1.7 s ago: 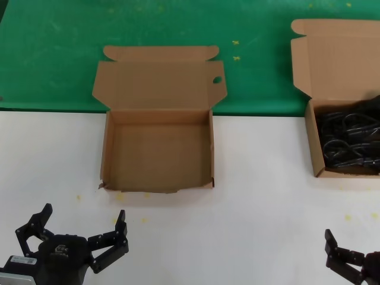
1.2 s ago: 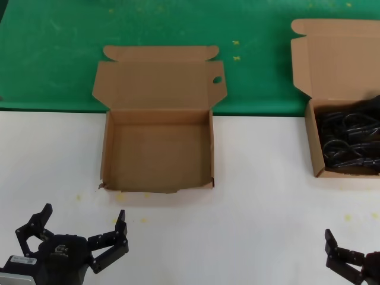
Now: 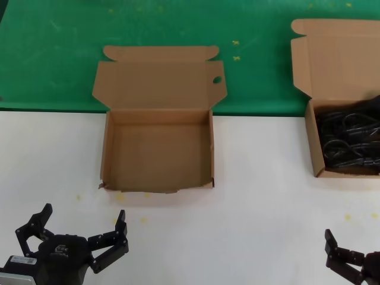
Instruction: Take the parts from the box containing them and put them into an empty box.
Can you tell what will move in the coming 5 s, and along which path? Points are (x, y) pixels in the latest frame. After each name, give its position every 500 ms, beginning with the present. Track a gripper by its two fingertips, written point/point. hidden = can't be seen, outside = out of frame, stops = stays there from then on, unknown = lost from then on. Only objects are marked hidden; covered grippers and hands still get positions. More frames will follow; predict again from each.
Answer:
robot's right gripper: (328, 234)/outside (328, 234)/outside (328, 234)/outside (328, 234)/outside (329, 232)/outside (340, 224)/outside (365, 197)/outside outside outside outside (378, 174)/outside

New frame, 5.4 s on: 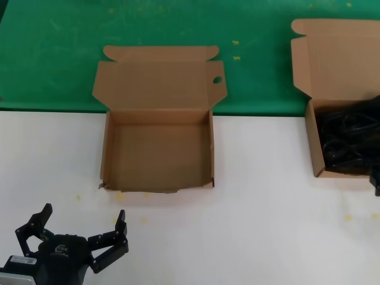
bundled black power cord: (357, 154) (357, 154) (357, 154) (357, 154) (356, 154) (354, 153) (353, 153) (353, 138) (347, 106) (292, 88) (221, 104)
robot's right gripper: (368, 167)/outside (369, 163)/outside (363, 173)/outside (362, 171)/outside (363, 164)/outside (366, 158)/outside (375, 147)/outside outside (374, 81)/(379, 79) (299, 71)/(304, 68) (228, 85)/(232, 82)

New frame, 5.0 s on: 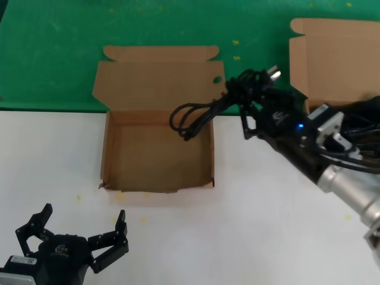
bundled black power cord: (221, 104) (194, 115) (177, 122) (166, 131) (165, 142) (164, 153) stops
robot's right gripper: (228, 85)/(232, 82) (196, 97)/(199, 94) (177, 103)/(181, 100) (163, 114)/(167, 110) (162, 121)/(170, 114) (165, 127)/(186, 106) (162, 135)/(196, 102) (161, 142)/(203, 100) (164, 144)/(207, 103) (191, 162)/(237, 128) (225, 183)/(274, 157)

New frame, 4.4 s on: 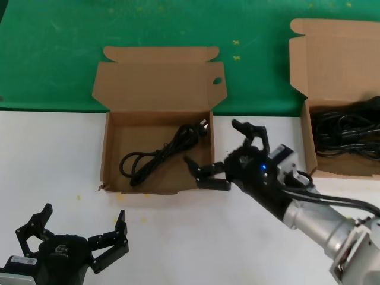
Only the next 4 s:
robot's right gripper: (185, 158)/(230, 122) (218, 179)/(266, 151) (252, 200)/(305, 179) (289, 219)/(346, 205) (326, 235)/outside (331, 237)/outside stops

